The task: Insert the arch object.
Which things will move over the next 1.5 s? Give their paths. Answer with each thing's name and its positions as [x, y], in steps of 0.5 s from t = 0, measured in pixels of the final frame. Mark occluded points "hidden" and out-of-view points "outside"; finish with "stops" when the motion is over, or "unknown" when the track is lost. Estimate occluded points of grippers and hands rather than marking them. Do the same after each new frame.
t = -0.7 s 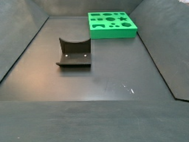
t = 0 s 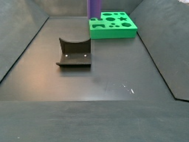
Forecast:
purple arch peg: [94, 7] [98, 12] [98, 13] [97, 14]

